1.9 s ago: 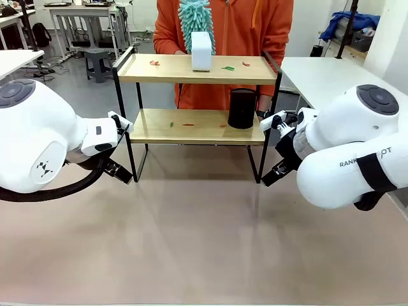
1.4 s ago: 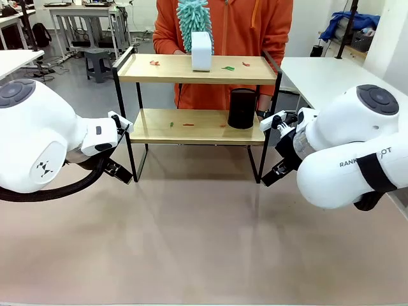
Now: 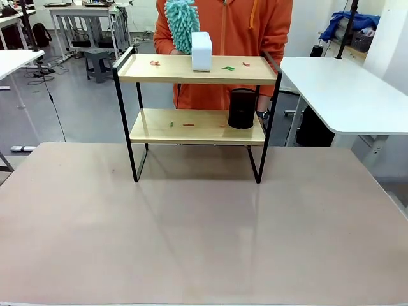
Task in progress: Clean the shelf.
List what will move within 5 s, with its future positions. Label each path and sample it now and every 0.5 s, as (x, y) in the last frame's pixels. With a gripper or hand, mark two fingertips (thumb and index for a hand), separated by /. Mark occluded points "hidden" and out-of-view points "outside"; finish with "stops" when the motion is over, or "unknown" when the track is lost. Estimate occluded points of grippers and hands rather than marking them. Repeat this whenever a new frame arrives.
turquoise microfiber duster: (182, 22) (133, 19) (105, 53) (88, 73) (88, 71) (86, 69) (86, 68) (87, 68) (85, 68) (84, 67) (74, 73)
hand on the left: (185, 52)/(190, 60) (164, 54)/(159, 61) (136, 56)/(129, 66) (118, 56)/(111, 69) (118, 54)/(111, 67) (117, 53)/(111, 66) (117, 53)/(111, 66) (117, 52)/(111, 66) (112, 67)/(112, 83) (107, 82)/(113, 99) (119, 98)/(126, 116)
robot's left gripper: outside outside outside outside (29, 46)/(36, 85) (45, 54)/(49, 93) (74, 51)/(75, 89) (79, 60)/(79, 81) (80, 60)/(81, 80) (82, 70)/(83, 75) (64, 68)/(64, 73)

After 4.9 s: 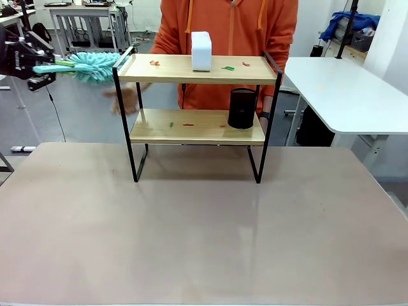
turquoise microfiber duster: (83, 67) (40, 98) (35, 121) (35, 116) (35, 116) (35, 116) (36, 133) (38, 158) (82, 150) (94, 146) (113, 141)
black cylindrical cup: (242, 108) (242, 108) (242, 108) (242, 108) (234, 98) (226, 87) (232, 26) (225, 23) (224, 21) (236, 18) (253, 14)
hand on the left: (103, 94)/(113, 113) (181, 117)/(178, 128) (166, 117)/(163, 127) (170, 117)/(168, 128) (170, 117)/(168, 127) (170, 116)/(168, 126) (168, 118)/(165, 128) (165, 119)/(162, 129) (164, 119)/(162, 128) (172, 117)/(170, 127) (184, 116)/(181, 126)
hand on the right: (257, 130)/(259, 140) (263, 133)/(265, 143) (256, 132)/(259, 142) (253, 108)/(257, 119) (241, 94)/(244, 104) (229, 80)/(231, 89) (236, 22)/(240, 24) (228, 20)/(232, 22) (227, 18)/(230, 19) (238, 15)/(242, 16) (255, 12)/(259, 13)
robot's left gripper: (75, 68)/(76, 72) outside outside outside outside outside outside outside (16, 173)/(17, 172) (21, 174)/(21, 174) (82, 167)/(80, 167)

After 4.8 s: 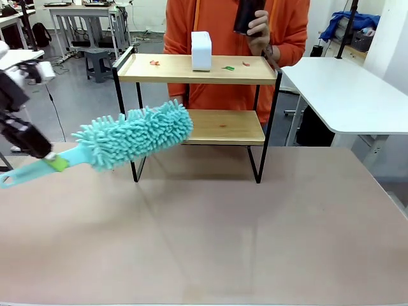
turquoise microfiber duster: (107, 142) (121, 140) (129, 133) (135, 129) (140, 126) (150, 126) (178, 131) (199, 136) (184, 143) (162, 151) (110, 140)
black cylindrical cup: (249, 15) (258, 13) (261, 12) (262, 12) (261, 12) (261, 12) (261, 12) (261, 12) (261, 12) (259, 12) (257, 13)
thin red paper scrap: hidden (188, 125) (188, 125) (188, 125) (188, 125) (188, 125) hidden hidden hidden hidden (240, 194)
small orange paper scrap: (222, 126) (222, 126) (222, 126) (222, 126) (222, 126) (222, 126) (222, 126) hidden hidden hidden (259, 204)
hand on the left: (180, 117)/(177, 127) (189, 115)/(186, 125) stops
hand on the right: (252, 13)/(256, 13) (260, 11)/(264, 11) (263, 9)/(267, 10) (263, 9)/(268, 10) (263, 9)/(267, 10) (263, 10)/(267, 10) (263, 10)/(267, 10) (263, 10)/(267, 10) (262, 9)/(267, 10) (261, 9)/(266, 10) (259, 10)/(263, 11)
robot's left gripper: (60, 170)/(59, 170) (93, 166)/(90, 166) (106, 159)/(102, 159) (115, 149)/(111, 149) (125, 144)/(121, 144) (136, 150)/(132, 150) (163, 153)/(159, 154) (186, 158)/(182, 158) (157, 173)/(154, 172) (124, 174)/(122, 173) (26, 190)/(27, 189)

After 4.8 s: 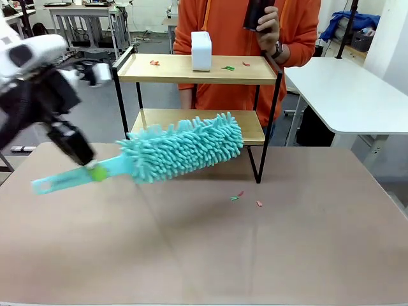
turquoise microfiber duster: (148, 156) (54, 117) (30, 108) (25, 106) (22, 105) (22, 106) (22, 106) (31, 66) (54, 33) (81, 26) (110, 35)
black cylindrical cup: (259, 12) (255, 14) (245, 45) (235, 84) (231, 102) (232, 105) (233, 108) stops
white power strip box: (201, 51) (201, 51) (201, 51) (201, 51) (200, 45) (198, 36) (196, 27) (232, 5) (227, 6) (230, 6) (238, 4)
hand on the left: (190, 113)/(187, 124) (189, 113)/(186, 123) (189, 113)/(186, 123) (189, 112)/(186, 123) (187, 112)/(184, 123) (184, 113)/(181, 123) (182, 113)/(178, 123) (174, 115)/(171, 125) (169, 117)/(166, 127) (170, 117)/(167, 127) (175, 117)/(172, 127)
hand on the right: (261, 9)/(265, 10) (256, 12)/(260, 12) (249, 39)/(253, 41) (242, 73)/(246, 75) (230, 69)/(231, 73) (214, 39)/(210, 45) (198, 9)/(189, 18) (240, 3)/(230, 1) (236, 7)/(221, 4) (239, 7)/(222, 4) (247, 4)/(230, 2)
robot's left gripper: (100, 181)/(99, 180) outside outside outside outside outside outside outside (59, 27)/(55, 32) (49, 19)/(45, 25) (112, 23)/(107, 27)

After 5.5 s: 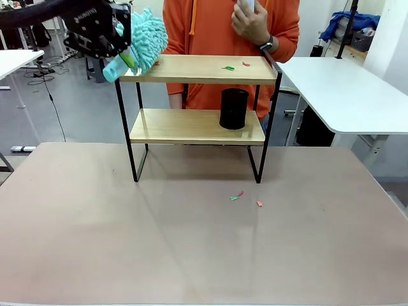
turquoise microfiber duster: (138, 45) (161, 53) (190, 55) (212, 56) (208, 57) (168, 57) (131, 57) (95, 57) (46, 61) (6, 60) (4, 46)
white power strip box: (246, 3) (253, 1) (257, 1) (257, 2) (257, 2) (257, 3) (258, 3) (255, 3) (249, 3) (236, 11) (200, 47)
orange paper scrap: (154, 63) hidden hidden hidden hidden (234, 214) (245, 241) stops
green paper scrap: (228, 68) (228, 68) (228, 68) (237, 70) (251, 73) hidden (250, 140) stops
red paper scrap: (246, 64) (246, 64) (246, 64) (252, 66) (267, 80) (298, 152) (331, 235) stops
hand on the left: (180, 116)/(177, 126) (187, 115)/(184, 125) (191, 113)/(188, 124) (191, 113)/(187, 124) (191, 113)/(187, 124) (191, 113)/(187, 124) outside (190, 113)/(187, 124) stops
hand on the right: (255, 2)/(238, 0) (262, 0)/(245, 0) (266, 1)/(249, 0) (266, 1)/(249, 0) (266, 2)/(250, 0) (267, 2)/(251, 0) (267, 2)/(251, 0) (265, 2)/(248, 1) (259, 2)/(240, 1) (246, 6)/(227, 7) (207, 27)/(198, 25)
robot's left gripper: (133, 65)/(128, 67) (145, 72)/(140, 73) (179, 72)/(174, 73) (204, 70)/(199, 72) (202, 68)/(197, 69) (112, 63)/(110, 65) (48, 62)/(49, 66) (32, 38)/(31, 43) outside outside outside

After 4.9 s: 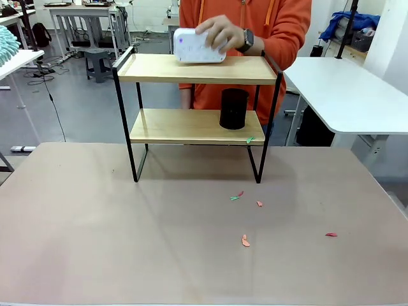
turquoise microfiber duster: (4, 46) (10, 34) (50, 24) (85, 55) (112, 89) (143, 118) (157, 115) (161, 115) (161, 116) (175, 113) (244, 100)
hand on the right: (210, 27)/(196, 31) (207, 35)/(214, 21) (257, 103)/(261, 106) (273, 140)/(276, 147) (268, 139)/(270, 147) outside outside outside outside outside outside
robot's left gripper: outside outside outside outside outside (23, 122)/(29, 126) (58, 115)/(63, 119) (61, 114)/(65, 118) (60, 114)/(64, 118) (46, 85)/(72, 117) (23, 26)/(27, 58)
robot's right gripper: outside outside (369, 115)/(405, 77) (370, 118)/(403, 81) (305, 117)/(325, 82) (269, 113)/(288, 75) (260, 139)/(283, 100) (268, 143)/(274, 134) (271, 144)/(277, 135) (273, 144)/(277, 138) (329, 133)/(336, 126)

